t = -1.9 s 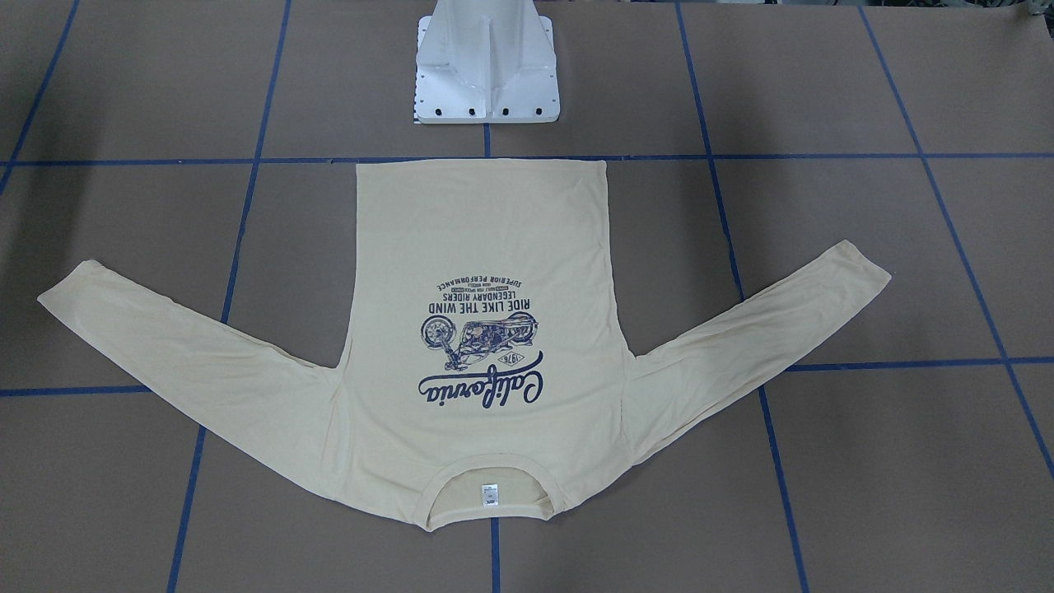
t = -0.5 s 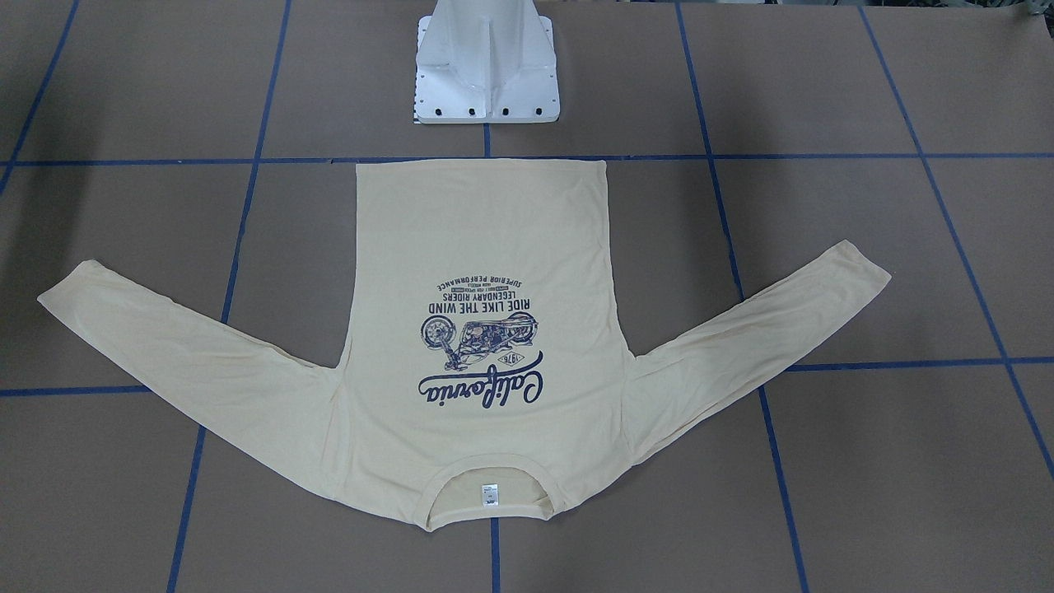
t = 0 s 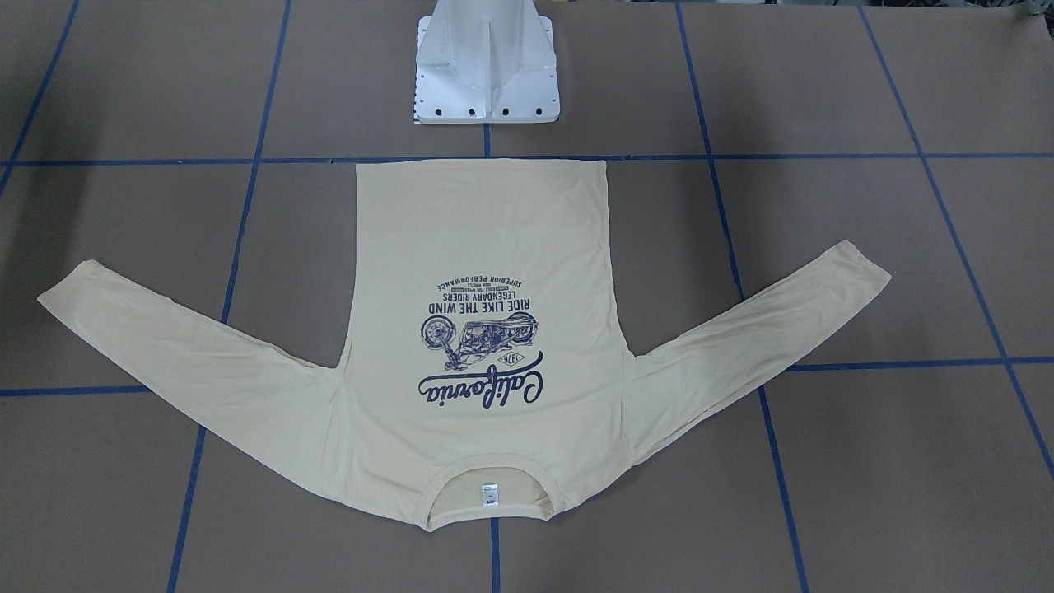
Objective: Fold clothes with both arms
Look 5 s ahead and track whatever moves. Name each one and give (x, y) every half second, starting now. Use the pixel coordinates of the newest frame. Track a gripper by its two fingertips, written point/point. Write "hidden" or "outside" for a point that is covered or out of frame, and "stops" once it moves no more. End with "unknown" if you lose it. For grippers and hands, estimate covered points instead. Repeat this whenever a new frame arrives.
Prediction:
robot's right gripper: outside outside outside outside outside outside (60, 245)/outside (100, 266)/(55, 267) (102, 272)/(61, 273) (107, 272)/(70, 272) (94, 273)/(87, 273)

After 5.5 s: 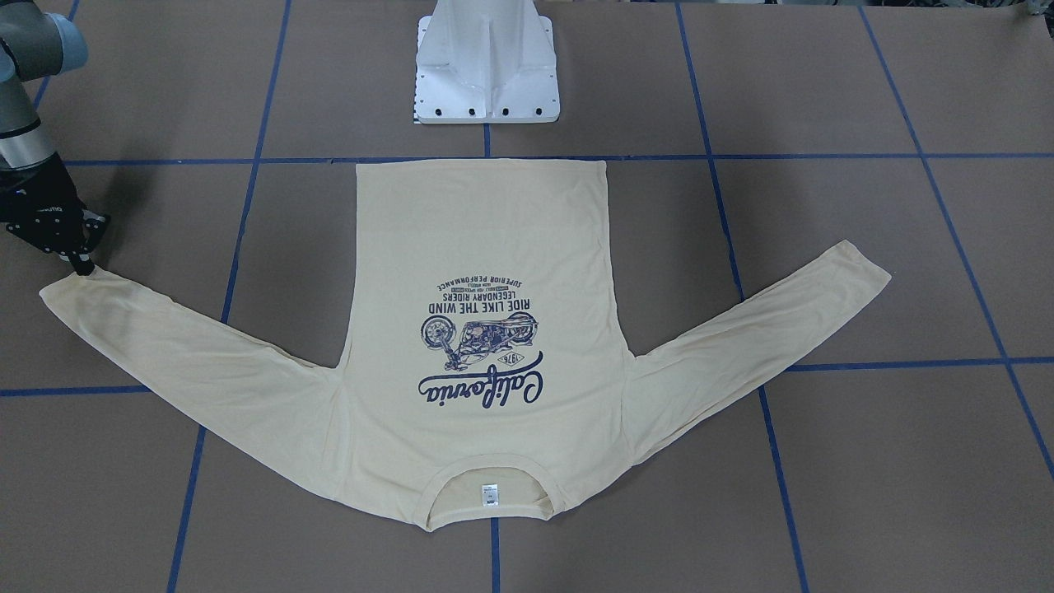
cream long-sleeve printed shirt: (479, 351) (486, 352) (493, 352) (503, 350) (511, 347) stops
robot's left gripper: outside outside outside outside outside outside outside outside outside/(1004, 239) (1004, 285)/(939, 255) (968, 285)/(908, 263)
robot's right gripper: (88, 272)/(87, 272) (83, 282)/(82, 282) (186, 332)/(185, 332) (361, 331)/(360, 331) (508, 354)/(507, 354) (615, 353)/(614, 352) (650, 343)/(618, 340) (655, 331)/(580, 319) (475, 336)/(397, 327) (223, 281)/(137, 291) (7, 235)/outside

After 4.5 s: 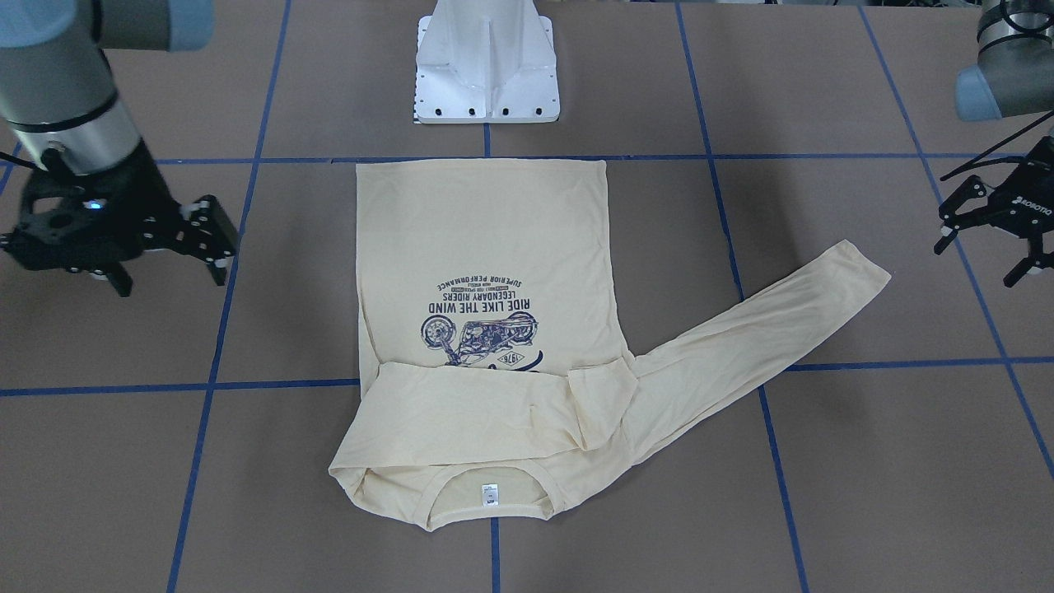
cream long-sleeve printed shirt: (517, 346) (517, 346) (517, 346) (517, 346) (518, 346) (520, 346) (519, 346) (516, 347) (513, 347) (504, 347) (496, 346)
robot's left gripper: (1004, 285)/(939, 255) (968, 285)/(908, 263) (925, 288)/(873, 275) (908, 289)/(867, 280) (896, 287)/(860, 279) (885, 282)/(869, 278) (876, 271)/(876, 270) (845, 265)/(844, 264) (748, 292)/(747, 292) (588, 315)/(587, 315) (425, 346)/(423, 346)
robot's right gripper: (223, 281)/(137, 291) (7, 235)/outside outside outside outside outside outside outside outside stops

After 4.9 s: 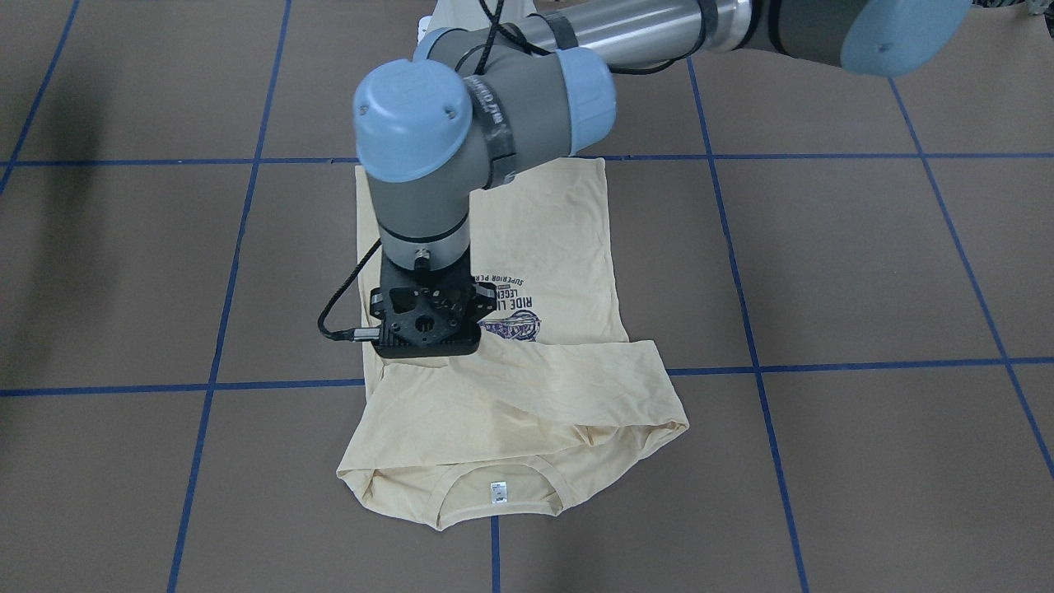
robot's left gripper: (441, 341)/(439, 341) (395, 356)/(366, 362) (417, 336)/(345, 338) (538, 299)/(473, 288) (646, 226)/(587, 209) (644, 189)/(591, 177) (620, 161)/(575, 154) (609, 161)/(582, 158) (609, 164)/(584, 161) (608, 167)/(588, 165) (605, 168)/(591, 166)
robot's right gripper: outside outside outside (7, 216)/outside (181, 194)/(119, 198) (263, 162)/(206, 162) (281, 155)/(224, 154) (286, 154)/(230, 154) stops

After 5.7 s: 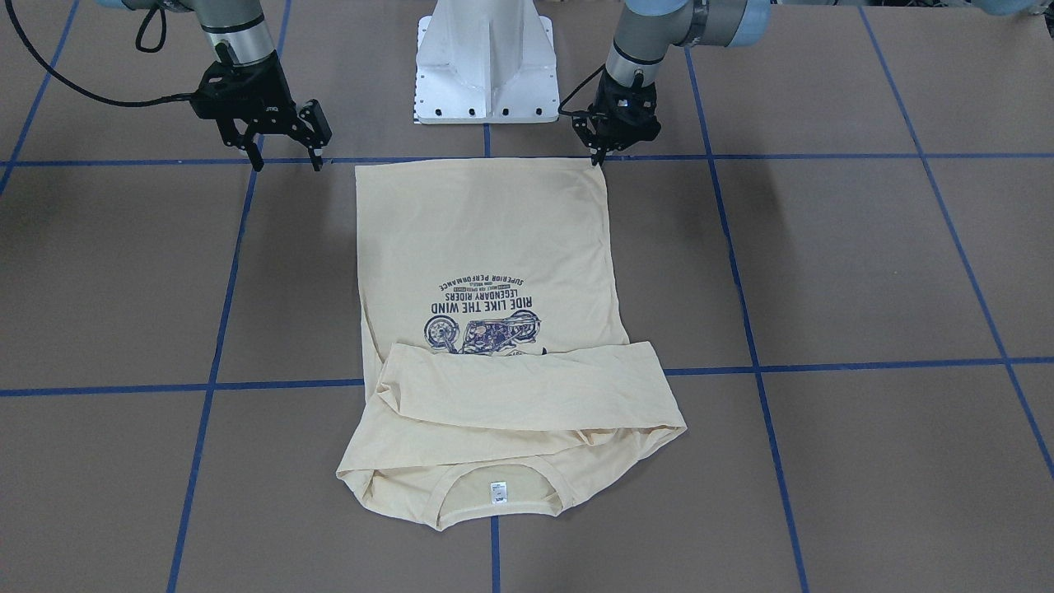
cream long-sleeve printed shirt: (496, 346) (496, 346) (496, 346) (496, 346) (496, 346) (496, 345) (496, 341) (493, 291) (488, 198) (494, 232) (500, 267)
robot's left gripper: (596, 164)/(595, 164) (594, 163)/(594, 163) (594, 163)/(594, 163) (595, 163)/(594, 163) (595, 163)/(595, 162) (596, 163)/(595, 163) (592, 153)/(591, 153) (585, 81)/(585, 81) outside (580, 81)/(579, 81) (609, 146)/(608, 146)
robot's right gripper: (319, 170)/(265, 170) (365, 163)/(323, 159) (373, 161)/(354, 160) (370, 169)/(355, 167) (365, 175)/(350, 173) (361, 175)/(356, 174) (360, 171)/(359, 171) (354, 101)/(353, 101) (337, 20)/(337, 20) (367, 110)/(366, 110) (359, 188)/(358, 188)

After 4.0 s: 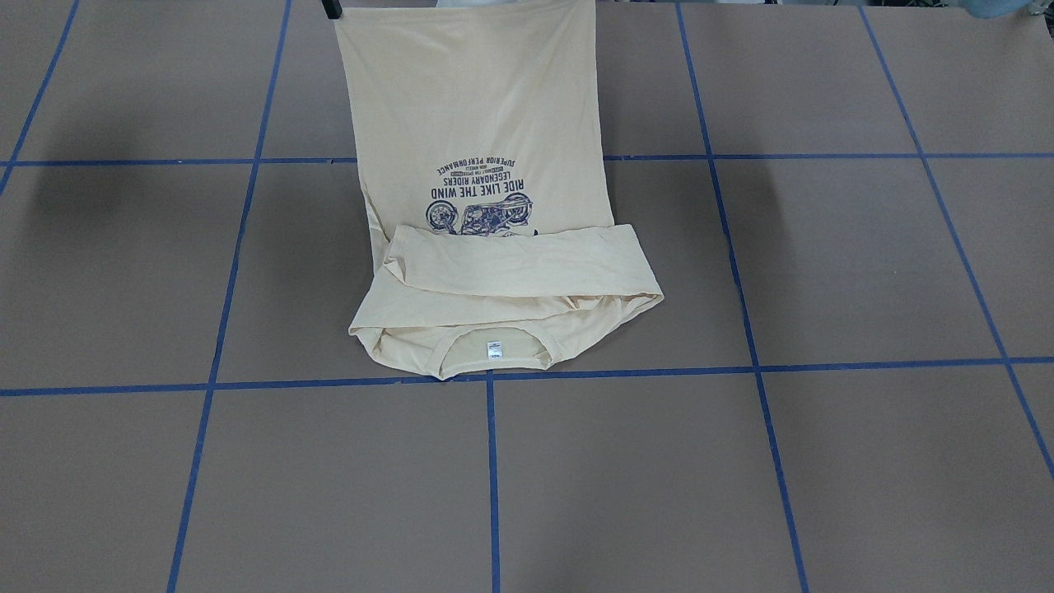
cream long-sleeve printed shirt: (487, 194) (494, 229) (500, 264) (502, 280) stops
robot's left gripper: outside (579, 72)/(578, 71) (605, 142)/(605, 142) (631, 185)/(631, 185) (634, 281)/(633, 281) (645, 324)/(644, 324) (648, 328)/(647, 328) (663, 310)/(621, 305) (674, 252)/(617, 243) (636, 210)/(589, 202) (612, 199)/(585, 194)
robot's right gripper: (338, 19)/(337, 19) (365, 100)/(364, 100) (360, 183)/(360, 183) (357, 241)/(357, 241) (361, 308)/(360, 308) (362, 356)/(362, 356) (358, 363)/(353, 362) (368, 362)/(315, 350) (308, 324)/(241, 320) (245, 314)/(178, 316) (232, 313)/(165, 316)

